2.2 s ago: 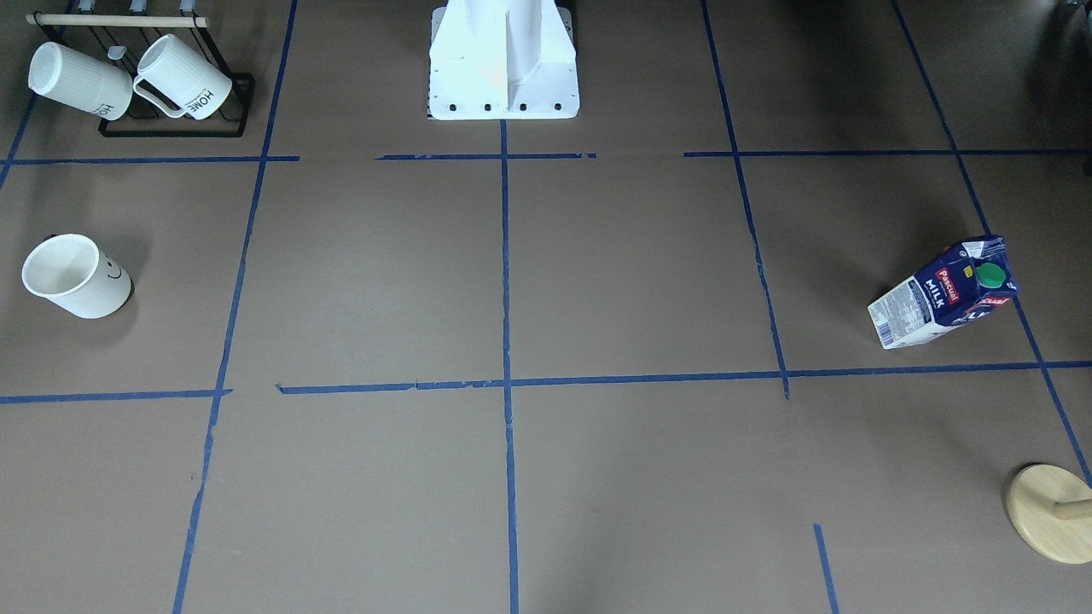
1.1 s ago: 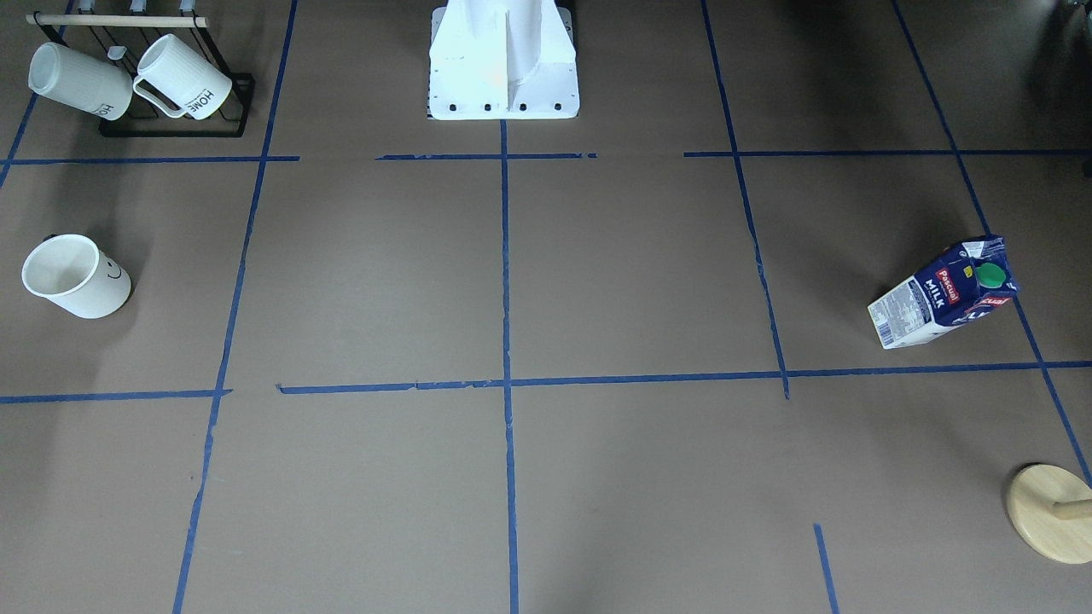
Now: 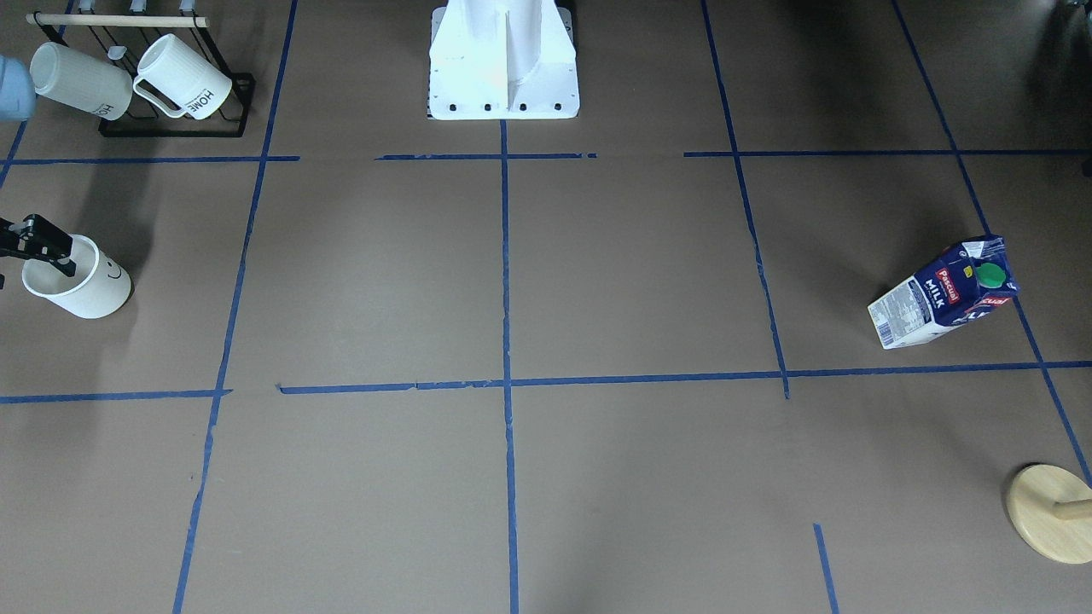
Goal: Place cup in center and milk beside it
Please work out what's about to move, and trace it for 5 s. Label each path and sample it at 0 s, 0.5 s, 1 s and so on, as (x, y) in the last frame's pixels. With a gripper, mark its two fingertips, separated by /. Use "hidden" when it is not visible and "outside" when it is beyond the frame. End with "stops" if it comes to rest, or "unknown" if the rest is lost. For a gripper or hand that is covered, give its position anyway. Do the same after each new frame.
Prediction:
white cup with black handle: (77, 276) (90, 281) (102, 285) (138, 290) (254, 301) (371, 312) (472, 320) stops
robot's right gripper: (74, 273)/(11, 285) (69, 286)/(39, 292) (68, 287)/(64, 287) (125, 305)/(121, 305) (293, 312)/(290, 311) (422, 322)/(419, 321) (449, 316)/(446, 314) (459, 312)/(453, 309) (466, 317)/(418, 299) (329, 305)/(255, 292) (95, 281)/(11, 285)

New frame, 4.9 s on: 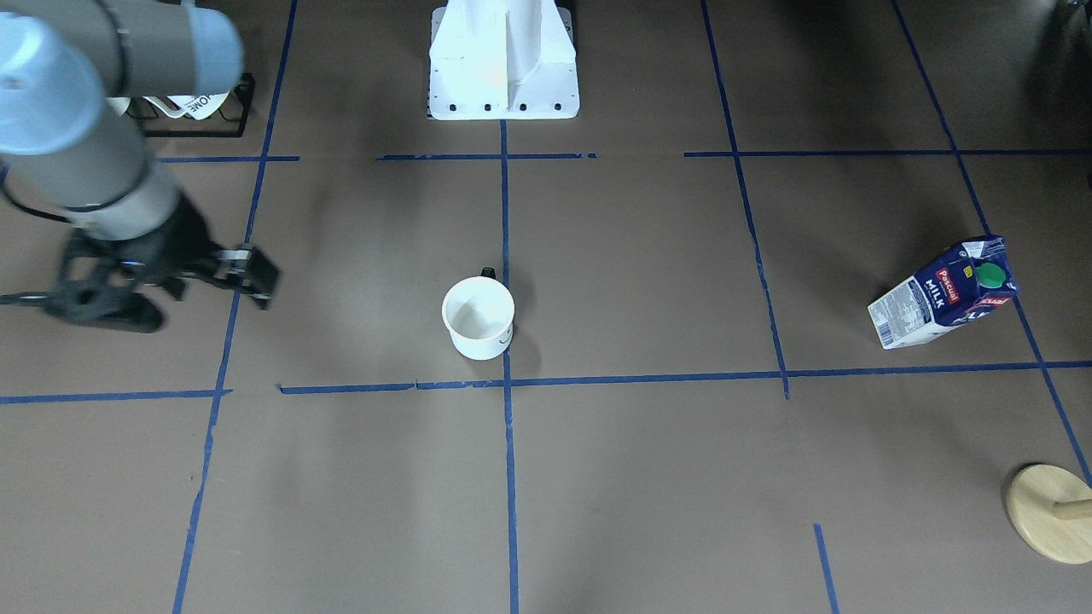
blue and white milk carton: (944, 293) (944, 293) (944, 293) (944, 293) (944, 293) (944, 293) (944, 293) (937, 291) (916, 287) (835, 284) (731, 289)
robot's left gripper: outside outside outside (1069, 245)/(1002, 249) (1034, 251)/(969, 257) (1031, 265)/(966, 271) (1027, 283)/(963, 287) (1003, 291)/(973, 292) (975, 281)/(944, 281) (806, 273)/(772, 273) (623, 282)/(590, 286)
robot's right gripper: (151, 291)/(68, 291) outside outside stops

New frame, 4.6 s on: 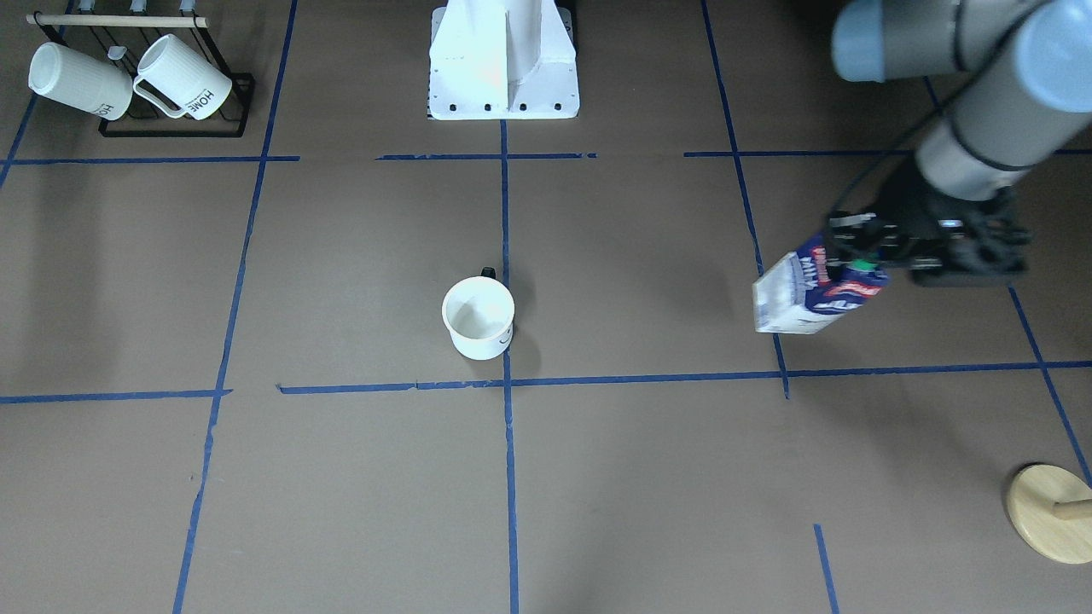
blue and white milk carton: (819, 283) (710, 290) (601, 297) (546, 300) stops
robot's left gripper: (764, 271)/(730, 272) (602, 290)/(570, 293) (570, 299)/(538, 302) (587, 290)/(516, 297) (705, 263)/(624, 261) (989, 236)/(907, 216) outside/(1090, 174) outside outside outside outside

